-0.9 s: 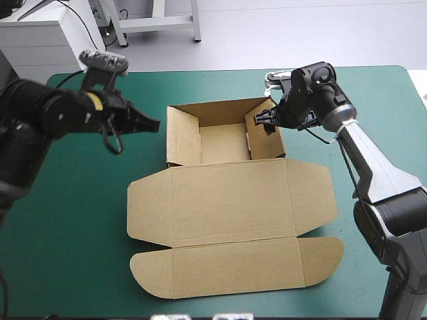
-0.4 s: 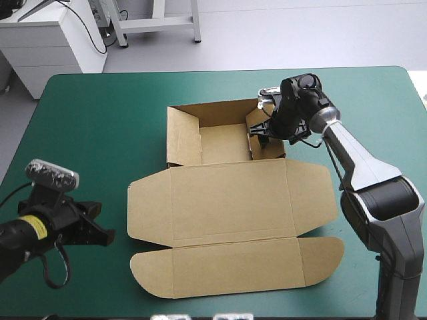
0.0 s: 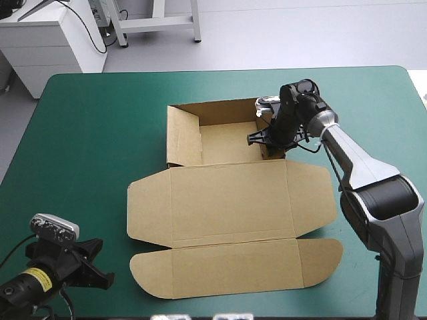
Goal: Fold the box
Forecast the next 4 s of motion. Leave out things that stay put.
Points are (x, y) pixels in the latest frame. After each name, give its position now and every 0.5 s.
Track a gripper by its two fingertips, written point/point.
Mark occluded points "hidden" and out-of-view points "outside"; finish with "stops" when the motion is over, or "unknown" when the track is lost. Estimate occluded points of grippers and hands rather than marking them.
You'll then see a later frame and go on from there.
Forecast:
open brown cardboard box: (234, 202) (266, 189) (349, 124) (389, 149) (397, 168) stops
left gripper: (112, 277)/(102, 241) (112, 291)/(104, 248) stops
right gripper: (270, 155)/(281, 153) (306, 142)/(312, 140) (421, 98)/(426, 99) (426, 127)/(426, 129) outside outside outside (331, 225)/(340, 181) (340, 285)/(355, 230)

